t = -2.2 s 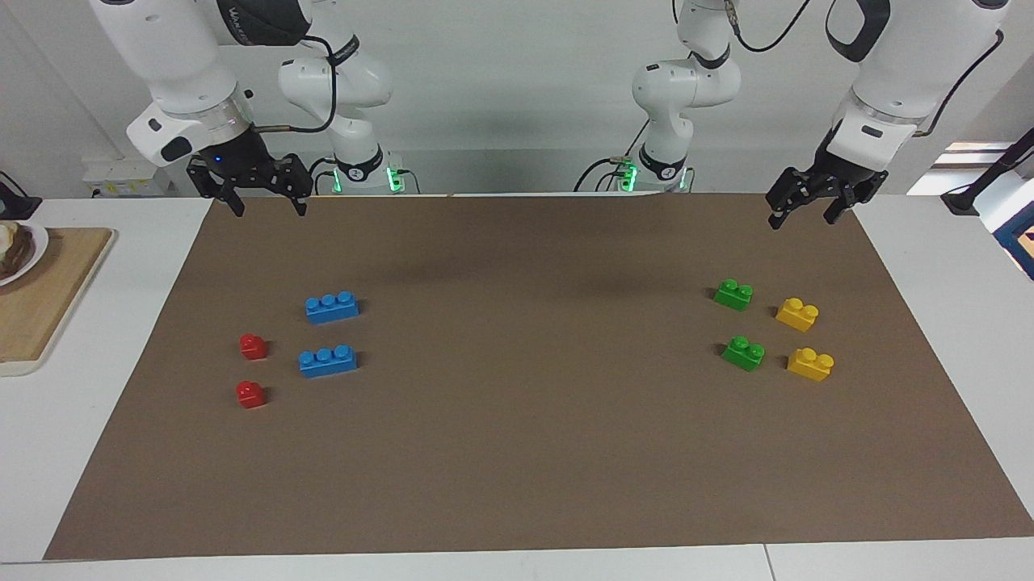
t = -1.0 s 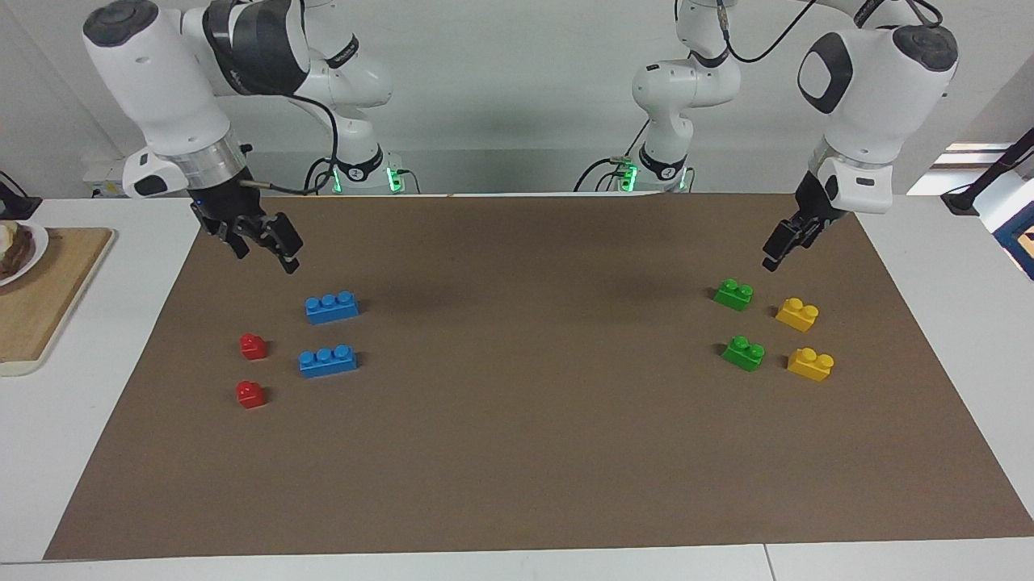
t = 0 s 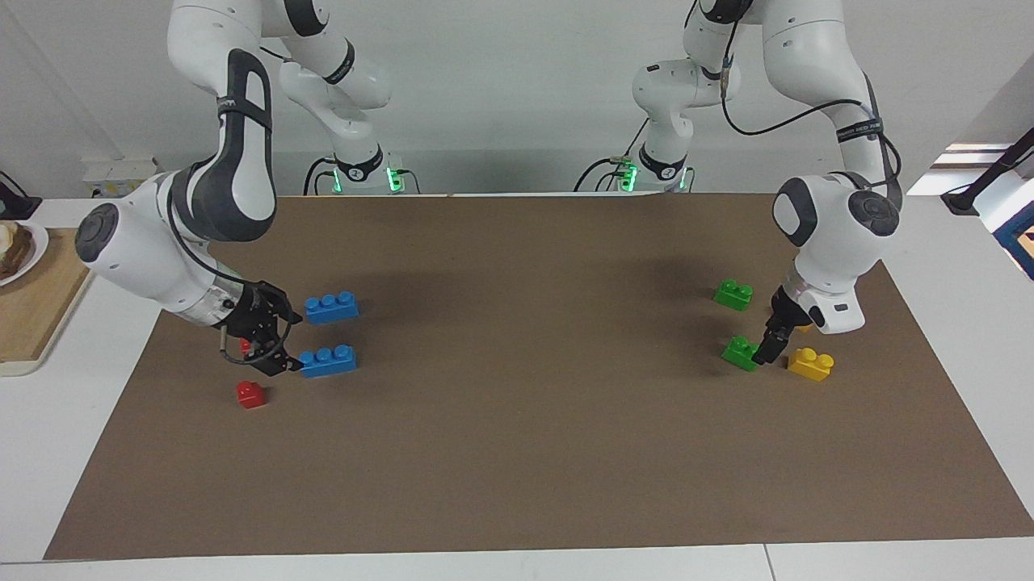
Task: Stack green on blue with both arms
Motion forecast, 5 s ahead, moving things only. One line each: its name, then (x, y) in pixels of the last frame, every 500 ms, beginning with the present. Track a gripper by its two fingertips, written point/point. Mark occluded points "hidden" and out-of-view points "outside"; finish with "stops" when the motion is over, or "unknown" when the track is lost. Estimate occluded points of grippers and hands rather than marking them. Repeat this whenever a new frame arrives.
long blue brick: (328, 361) (328, 361) (328, 361) (328, 361) (329, 362) (343, 361) (416, 354) (497, 349) (523, 352) (528, 355) (527, 359)
green brick: (743, 352) (743, 352) (743, 352) (743, 352) (730, 343) (704, 329) (657, 311) (646, 308) (646, 308) (635, 311) (600, 313)
robot's left gripper: (760, 360)/(773, 328) (754, 375)/(764, 343) (747, 372)/(755, 344) (751, 369)/(754, 358) (753, 368)/(756, 355) (709, 345)/(709, 330) (666, 325)/(662, 309) (659, 324)/(655, 308) (659, 324)/(655, 308) (655, 327)/(651, 311) (614, 329)/(611, 314)
robot's right gripper: (299, 324)/(300, 366) (301, 333)/(302, 375) (303, 339)/(305, 381) (310, 347)/(312, 386) (316, 361)/(318, 378) (316, 364)/(317, 379) (402, 354)/(402, 371) (481, 347)/(481, 363) (514, 349)/(514, 363) stops

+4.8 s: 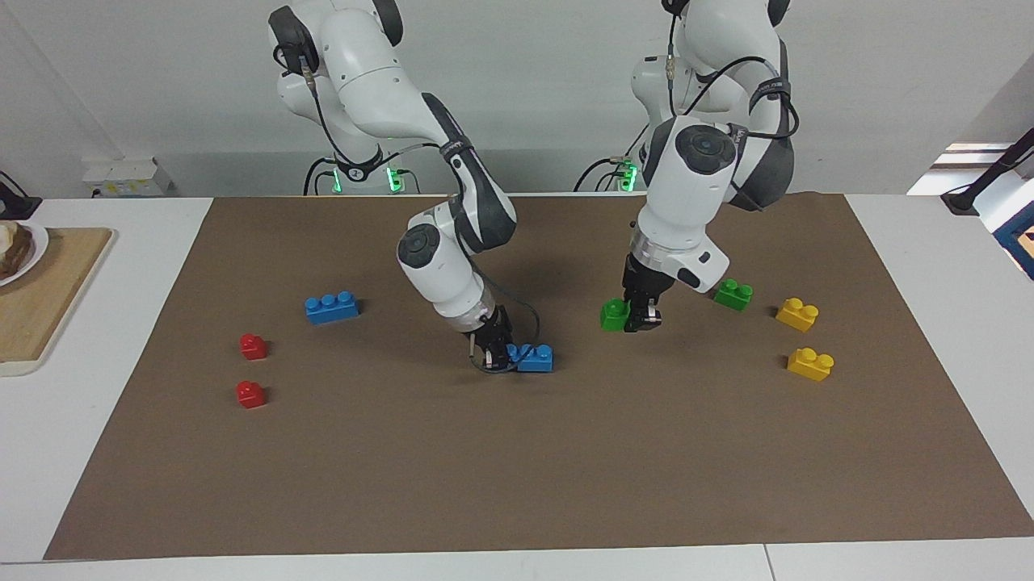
green brick: (619, 315) (577, 314) (549, 325) (533, 332) (534, 337) (536, 343) (536, 346) stops
robot's left gripper: (632, 331)/(628, 315) (586, 328)/(584, 314) (560, 342)/(559, 328) (542, 346)/(541, 333) (547, 352)/(546, 339) (547, 359)/(547, 346) (545, 363)/(545, 350) (551, 372)/(550, 345) (583, 376)/(581, 339) (636, 372)/(633, 333) (692, 381)/(698, 342)
robot's right gripper: (515, 356)/(514, 370) (517, 357)/(515, 371) (517, 357)/(515, 371) (517, 357)/(515, 371) (517, 357)/(515, 371) (517, 357)/(515, 371) (517, 357)/(515, 371) (517, 357)/(515, 371) (512, 347)/(508, 379) (489, 352)/(484, 390) (423, 365)/(422, 404)

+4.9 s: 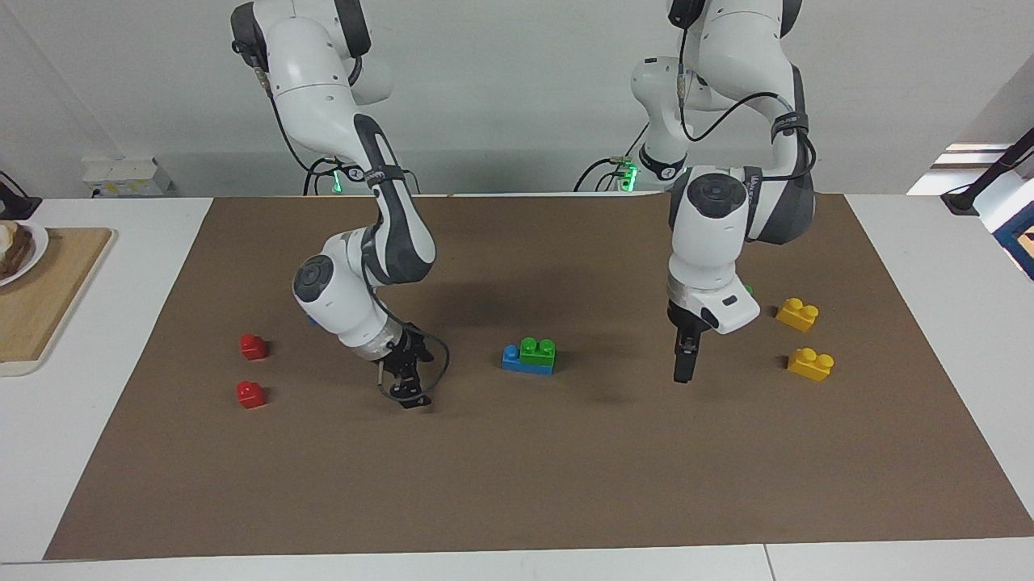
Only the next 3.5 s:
robot's left gripper: (684, 380)/(687, 341) (742, 373)/(766, 339) (768, 339)/(812, 320) (768, 292)/(821, 284) (763, 250)/(817, 245) (753, 238)/(805, 235) stops
robot's right gripper: (429, 364)/(427, 403) (379, 374)/(394, 406) (344, 379)/(376, 398) (316, 340)/(360, 353) (310, 236)/(364, 241) (249, 227)/(308, 223) (239, 230)/(299, 225) (236, 229)/(296, 225)

